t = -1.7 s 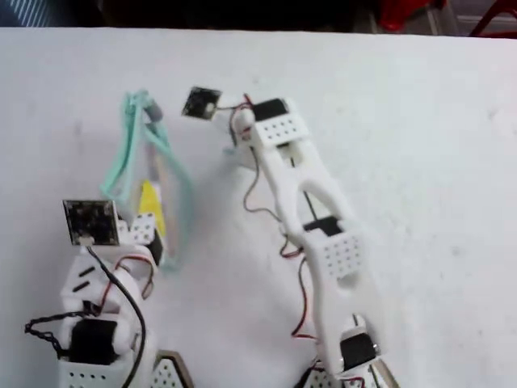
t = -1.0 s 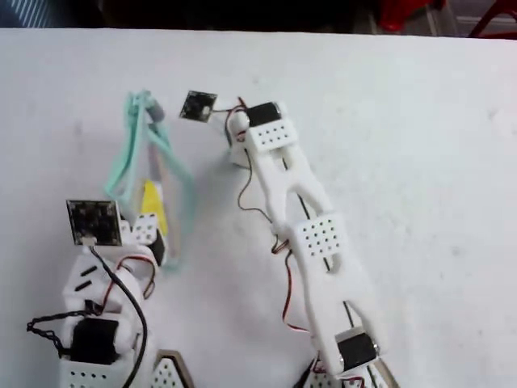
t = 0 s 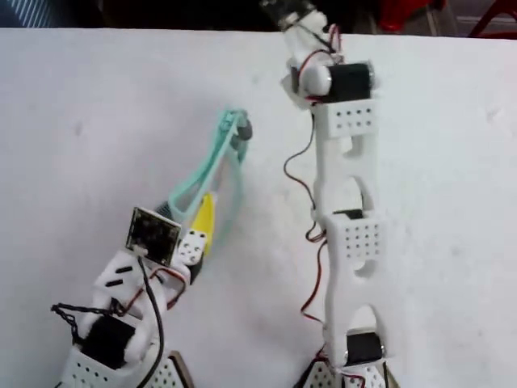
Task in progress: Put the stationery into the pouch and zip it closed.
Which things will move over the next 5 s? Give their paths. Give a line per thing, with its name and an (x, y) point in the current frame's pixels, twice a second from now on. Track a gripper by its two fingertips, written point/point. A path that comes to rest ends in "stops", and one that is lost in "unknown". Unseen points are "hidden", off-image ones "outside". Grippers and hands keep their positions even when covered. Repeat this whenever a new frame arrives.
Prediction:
clear pouch with teal trim: (211, 181) (211, 181) (218, 183) (227, 188) (222, 188) (219, 188) (217, 187) (211, 184) (211, 183) (214, 184) (222, 184)
white and blue eraser: hidden hidden (310, 69) (286, 112) (229, 146) (194, 164) (176, 167) (177, 153) (188, 158) hidden hidden
left gripper: (203, 191)/(210, 192) (203, 191)/(210, 192) (210, 196)/(217, 198) (220, 203)/(226, 206) (216, 204)/(223, 207) (212, 203)/(219, 207) (208, 203)/(215, 206) (209, 201)/(216, 205) (210, 202)/(217, 205) (213, 203)/(221, 208) (221, 205)/(232, 213)
right gripper: (295, 86)/(305, 78) (296, 66)/(313, 59) (295, 70)/(318, 64) (269, 109)/(294, 101) (214, 146)/(236, 137) (178, 165)/(198, 152) (159, 166)/(177, 150) (160, 151)/(178, 138) (178, 155)/(205, 138) (196, 148)/(250, 113) (199, 142)/(259, 126)

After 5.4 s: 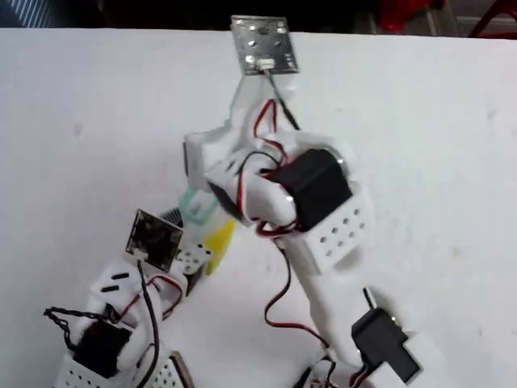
clear pouch with teal trim: (225, 183) (231, 180) (237, 178) (241, 178) (243, 179) (245, 179) (246, 183) (246, 193) (246, 203) (242, 211) (239, 218)
white and blue eraser: hidden hidden hidden hidden hidden hidden hidden hidden (260, 190) (254, 194) (243, 202)
left gripper: (221, 205)/(235, 216) (207, 208)/(240, 224) (189, 208)/(238, 228) (155, 198)/(209, 211) (116, 193)/(172, 196) (77, 189)/(135, 182) (70, 191)/(128, 185) (112, 203)/(166, 212) (154, 215)/(205, 239) (165, 206)/(213, 242) (172, 200)/(216, 244)
right gripper: (191, 152)/(254, 137) (210, 162)/(245, 152) (227, 169)/(239, 163) (237, 168)/(245, 160) (240, 168)/(249, 158) (244, 168)/(252, 155) (248, 173)/(254, 160) (252, 187)/(255, 176) (255, 201)/(256, 192) (250, 211)/(250, 202) (239, 220)/(239, 211)

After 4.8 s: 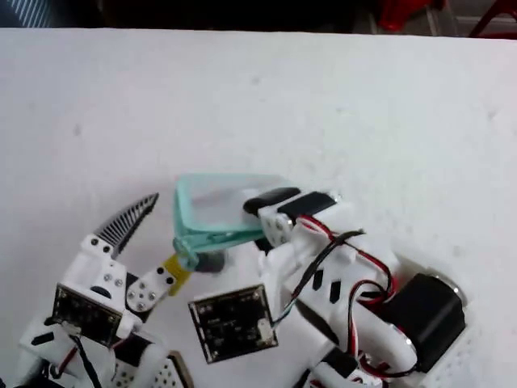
clear pouch with teal trim: (238, 214) (240, 225) (237, 217) (234, 209) (230, 204) (226, 200) (223, 198) stops
white and blue eraser: (249, 198) (233, 207) hidden hidden hidden hidden hidden hidden hidden hidden hidden
left gripper: (159, 192)/(205, 235) (192, 212)/(233, 258) (210, 207)/(237, 236) (229, 202)/(242, 215) (231, 195)/(239, 202) (222, 188)/(230, 194) (218, 185)/(226, 190) stops
right gripper: (244, 216)/(244, 206) (232, 227)/(231, 219) (240, 212)/(252, 173) (248, 196)/(273, 127) (245, 188)/(272, 122) (234, 184)/(257, 143) (227, 177)/(243, 156) (230, 178)/(245, 162) (233, 183)/(251, 162) (231, 183)/(246, 167) (229, 183)/(241, 171)

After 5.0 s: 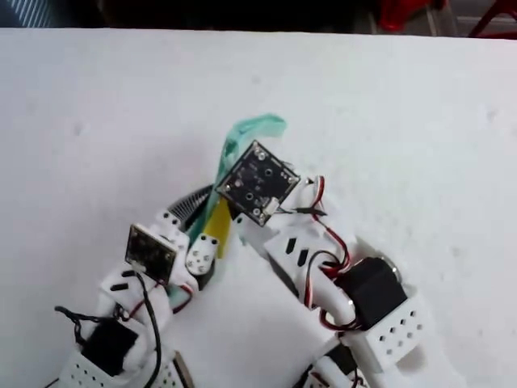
clear pouch with teal trim: (222, 197) (218, 206) (213, 214) (223, 177) (222, 173) (220, 178) (218, 193) (223, 200) (228, 202) (237, 204) (244, 205)
left gripper: (218, 183)/(226, 190) (216, 194)/(227, 206) (215, 204)/(228, 221) (216, 181)/(224, 190) (213, 185)/(222, 192) (209, 196)/(220, 204) (204, 193)/(215, 202) (211, 198)/(222, 208) (215, 208)/(226, 217) (222, 214)/(233, 219) (224, 214)/(236, 219)
right gripper: (229, 183)/(241, 171) (228, 192)/(238, 179) (227, 202)/(236, 186) (218, 176)/(226, 162) (212, 184)/(221, 170) (208, 199)/(217, 185) (222, 218)/(231, 204) (223, 182)/(232, 168) (225, 172)/(234, 158) (248, 159)/(258, 148) (276, 149)/(287, 141)

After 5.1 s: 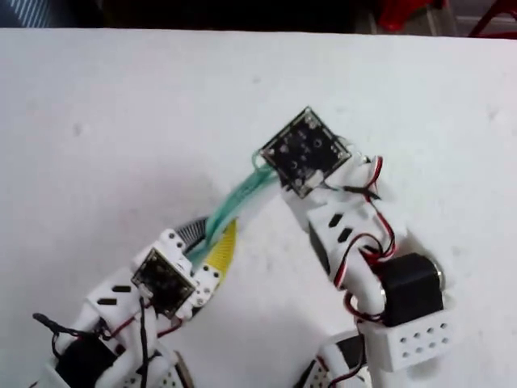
clear pouch with teal trim: (245, 205) (248, 203) (249, 200) (250, 197) (250, 198) (249, 199) (248, 196) (246, 191) (237, 175) (229, 160) (226, 149)
left gripper: (225, 214)/(236, 219) (224, 215)/(234, 220) (225, 214)/(235, 220) (226, 214)/(236, 219) (225, 215)/(235, 221) (224, 217)/(233, 222) (224, 217)/(234, 222) (215, 214)/(228, 219) (173, 200)/(196, 200) (131, 186)/(165, 181) (100, 174)/(142, 166)
right gripper: (282, 148)/(293, 140) (323, 132)/(334, 126) (328, 121)/(339, 116) (333, 111)/(344, 106) (321, 129)/(352, 118) (292, 148)/(343, 134) (255, 157)/(296, 148) (251, 166)/(274, 157) (240, 154)/(257, 146) (228, 143)/(241, 136) (227, 136)/(236, 130)

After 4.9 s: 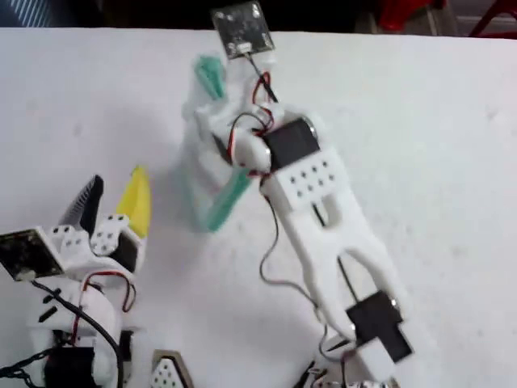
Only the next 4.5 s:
clear pouch with teal trim: (222, 147) (239, 159) (256, 170) (262, 176) (265, 183) stops
left gripper: (98, 175)/(140, 166) (111, 173)/(153, 166) (124, 172)/(166, 166) (129, 171)/(171, 167) (129, 171)/(171, 167) (127, 169)/(163, 165) (115, 158)/(120, 159) (133, 164)/(137, 166) (145, 170)/(151, 171) (153, 179)/(159, 181)
right gripper: (219, 133)/(228, 127) (260, 147)/(270, 142) (302, 160)/(311, 158) (316, 168)/(330, 166) (319, 173)/(341, 164) (334, 173)/(349, 149) (334, 175)/(348, 149) (322, 180)/(341, 161) (333, 184)/(344, 153) (318, 192)/(335, 167)

